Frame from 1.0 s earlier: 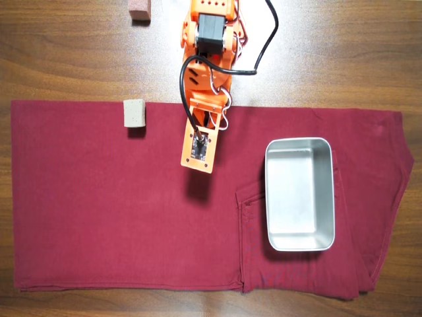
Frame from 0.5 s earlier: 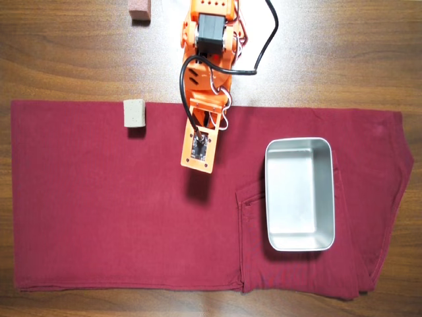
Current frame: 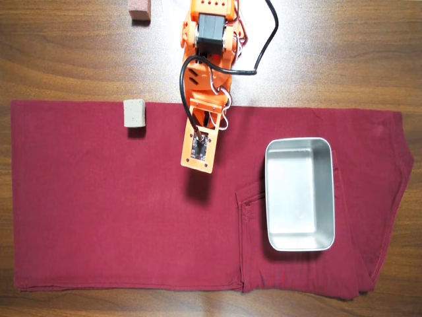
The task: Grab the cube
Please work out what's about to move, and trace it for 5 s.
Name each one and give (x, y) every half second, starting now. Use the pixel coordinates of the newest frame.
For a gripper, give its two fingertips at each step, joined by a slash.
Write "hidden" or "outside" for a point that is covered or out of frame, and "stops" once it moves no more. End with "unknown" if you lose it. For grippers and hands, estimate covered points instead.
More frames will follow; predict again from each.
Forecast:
gray cube: (134, 113) (134, 113) (134, 113) (134, 113) (134, 113) (148, 130) (216, 217) (318, 209) hidden hidden (280, 166)
orange gripper: (202, 125)/(208, 127) (202, 125)/(208, 127) (202, 125)/(208, 127) (183, 124)/(195, 129) (119, 90)/(149, 107) (137, 130)/(165, 149) (203, 215)/(231, 220) (301, 212)/(329, 202) (281, 211)/(313, 202) (252, 181)/(275, 175) (220, 142)/(231, 141)

